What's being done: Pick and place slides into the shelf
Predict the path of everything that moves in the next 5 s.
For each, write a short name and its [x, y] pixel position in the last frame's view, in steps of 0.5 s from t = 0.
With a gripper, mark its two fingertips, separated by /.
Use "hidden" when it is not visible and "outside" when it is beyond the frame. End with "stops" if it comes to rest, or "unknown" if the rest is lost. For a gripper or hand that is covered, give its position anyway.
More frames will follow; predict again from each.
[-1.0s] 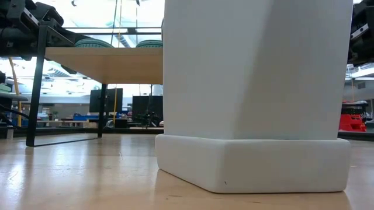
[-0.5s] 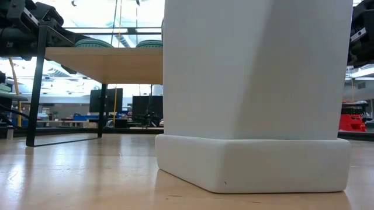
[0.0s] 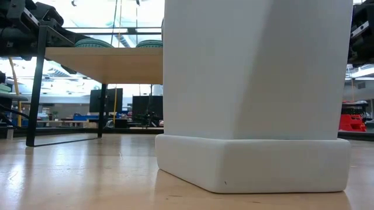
robot's right gripper: [293, 41]/[293, 41] [297, 45]/[296, 45] [296, 44]/[296, 45] [297, 51]/[296, 51] stops

